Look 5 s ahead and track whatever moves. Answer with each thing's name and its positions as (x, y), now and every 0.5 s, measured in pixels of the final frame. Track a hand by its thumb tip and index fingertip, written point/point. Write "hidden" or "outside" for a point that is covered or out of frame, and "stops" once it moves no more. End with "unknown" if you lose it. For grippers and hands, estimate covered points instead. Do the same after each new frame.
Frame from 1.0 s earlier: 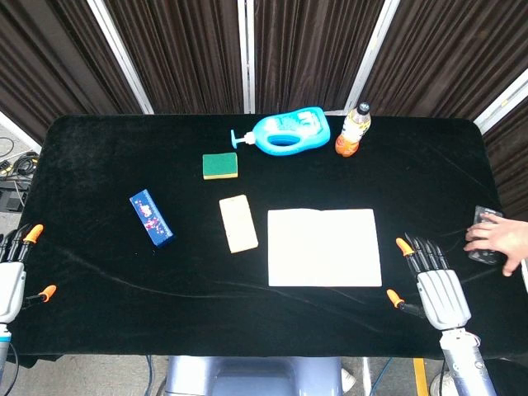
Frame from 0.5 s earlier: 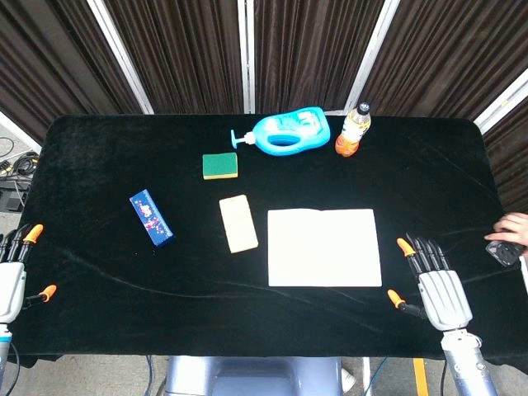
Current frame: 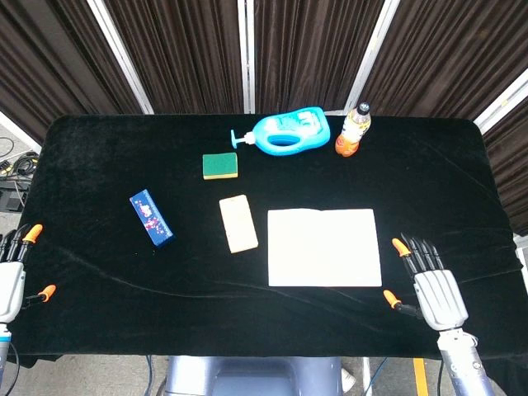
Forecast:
white paper notebook: (323, 247) (323, 247) (323, 247) (323, 247) (323, 247) (325, 247) (326, 245) (328, 243) (329, 241) (331, 237) (342, 233)
left robot hand: (54, 286)/(40, 226) (50, 285)/(35, 224) (46, 285)/(30, 224) (39, 284)/(21, 223) (37, 283)/(16, 222) stops
right robot hand: (385, 292)/(394, 240) (332, 298)/(338, 245) (296, 292)/(300, 243) (285, 290)/(289, 244) (281, 288)/(287, 244) (282, 285)/(288, 242) (286, 283)/(291, 241) (290, 282)/(294, 241) (294, 279)/(297, 239) (297, 271)/(301, 233) (313, 258)/(326, 222)

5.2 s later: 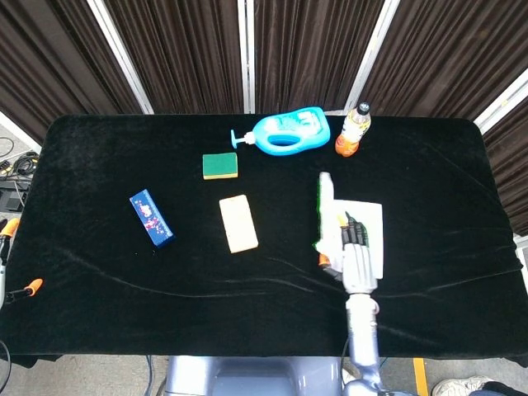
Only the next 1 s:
left robot hand: (40, 280)/(17, 219) (45, 280)/(22, 219) (53, 283)/(37, 222)
right robot hand: (322, 252)/(341, 216) (355, 253)/(376, 215) (374, 271)/(385, 222)

